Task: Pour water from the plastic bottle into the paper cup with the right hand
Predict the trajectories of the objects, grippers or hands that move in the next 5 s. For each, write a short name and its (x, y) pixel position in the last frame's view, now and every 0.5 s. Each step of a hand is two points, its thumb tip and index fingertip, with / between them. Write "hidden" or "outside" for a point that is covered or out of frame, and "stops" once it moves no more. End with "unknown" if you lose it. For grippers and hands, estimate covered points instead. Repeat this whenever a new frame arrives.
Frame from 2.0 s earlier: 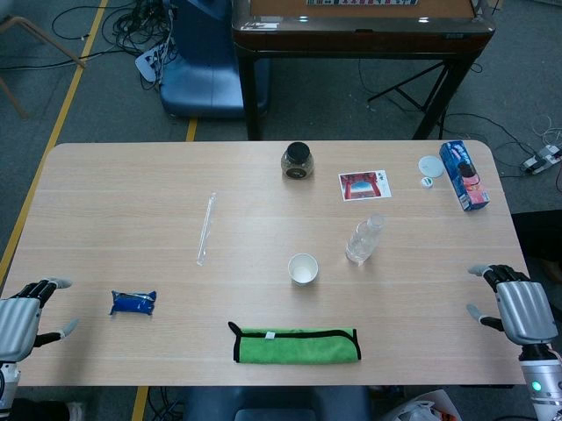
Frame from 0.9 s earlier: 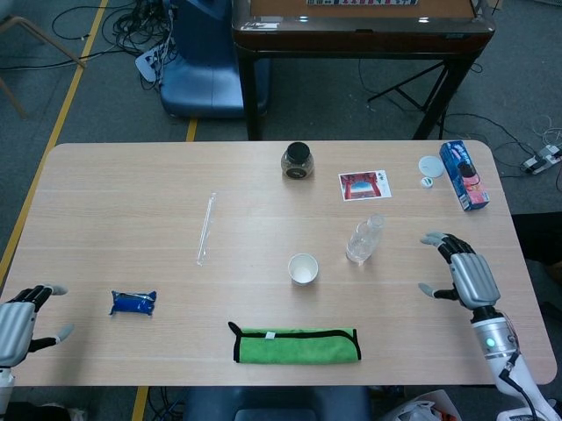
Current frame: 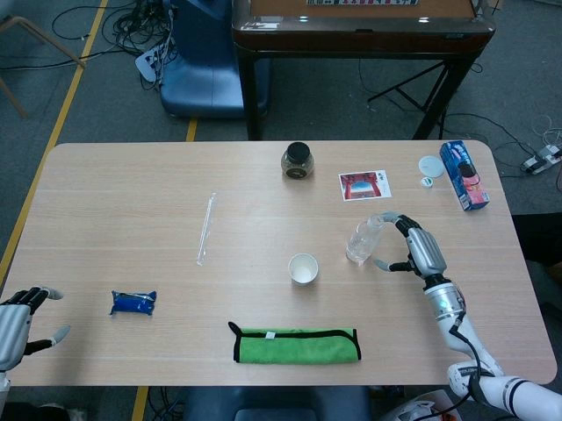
clear plastic bottle: (364, 240) (364, 240) (364, 240) (357, 242) (355, 243) (355, 243) (355, 242) (354, 242) (347, 247) stops
right robot hand: (374, 261)/(376, 218) (368, 256)/(371, 217) (357, 256)/(361, 218) (347, 256)/(350, 217) (342, 259)/(345, 221) (343, 259)/(346, 228) (343, 257)/(347, 227) (343, 258)/(344, 226) (341, 263)/(336, 232) (341, 266)/(330, 236) (348, 261)/(335, 234)

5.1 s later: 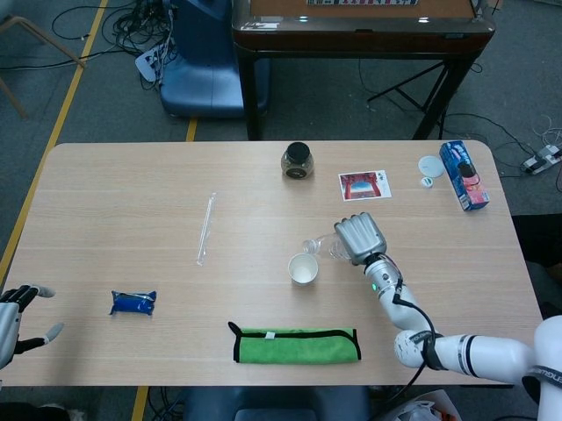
clear plastic bottle: (344, 246) (352, 246) (354, 244) (356, 242) (361, 239) (359, 238) (357, 239) (354, 240) (349, 241) (354, 241) (360, 247)
right robot hand: (350, 261)/(335, 233) (353, 260)/(339, 236) (353, 259)/(338, 235) (354, 258)/(338, 234) (357, 255)/(341, 232) (355, 255)/(338, 232) (353, 255)/(336, 232) (353, 256)/(337, 232) (352, 257)/(341, 227) (346, 258)/(345, 226) (347, 262)/(352, 231)

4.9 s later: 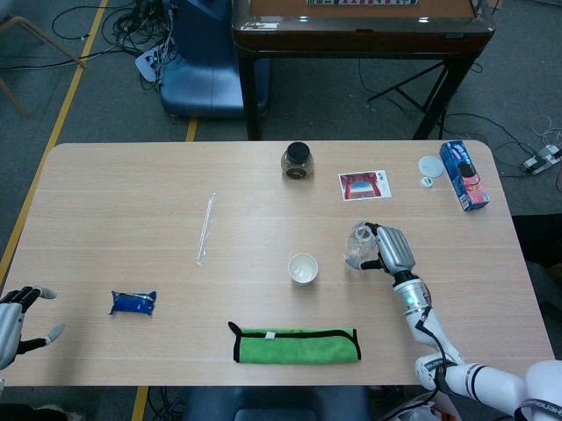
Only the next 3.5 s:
clear plastic bottle: (360, 246) (359, 252) (359, 258) stops
left robot hand: (64, 325)/(56, 296) (65, 325)/(57, 297) (66, 326)/(58, 297) (66, 326)/(59, 297) (67, 326)/(60, 297) (72, 327)/(66, 298) (78, 328)/(72, 298) (80, 329)/(75, 299)
right robot hand: (347, 261)/(352, 230) (347, 268)/(352, 237) (347, 273)/(351, 242) (347, 275)/(348, 236) (352, 277)/(351, 229) (377, 285)/(371, 233) (419, 301)/(411, 247) (440, 321)/(434, 266)

